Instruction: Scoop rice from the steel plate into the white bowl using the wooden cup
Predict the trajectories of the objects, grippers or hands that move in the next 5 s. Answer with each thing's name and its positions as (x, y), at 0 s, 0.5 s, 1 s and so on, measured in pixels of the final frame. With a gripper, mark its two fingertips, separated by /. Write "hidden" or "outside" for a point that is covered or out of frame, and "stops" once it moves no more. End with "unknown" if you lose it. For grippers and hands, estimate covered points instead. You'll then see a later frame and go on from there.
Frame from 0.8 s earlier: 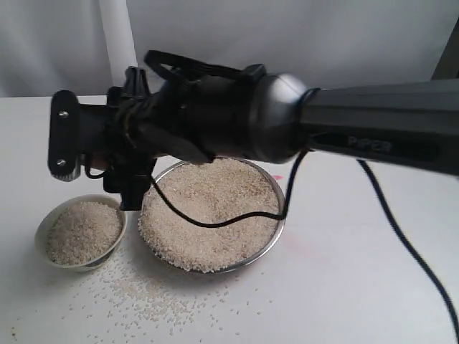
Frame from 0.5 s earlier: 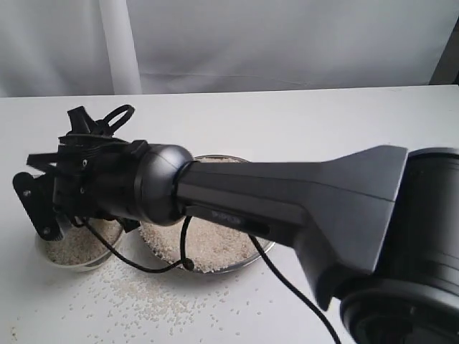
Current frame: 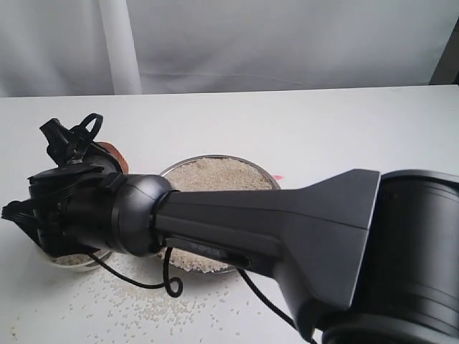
brown wooden cup: (101, 169) (99, 166) (98, 163) (96, 161) (80, 162) (87, 159) (120, 149) (177, 122) (308, 82) (363, 134) (361, 179)
robot's right gripper: (119, 181)/(85, 142) (114, 179)/(74, 144) (113, 166)/(68, 134) (120, 162)/(72, 137) (105, 158)/(51, 137) (103, 168)/(67, 126) (77, 160)/(77, 100) (161, 148)/(186, 98) (299, 107)/(346, 84) (327, 138)/(376, 120) (325, 190)/(369, 176)

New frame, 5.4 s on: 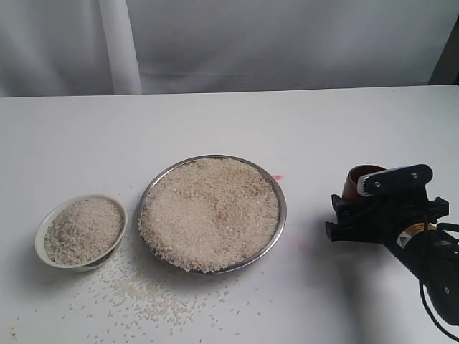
brown wooden cup: (368, 196) (368, 206) stops
robot's right gripper: (335, 200)/(379, 189) (336, 210)/(380, 198) (336, 208)/(379, 196) (327, 202)/(387, 185) (325, 167)/(389, 149) (382, 99)/(385, 98) (416, 71)/(416, 71) (416, 108)/(416, 108) outside outside outside

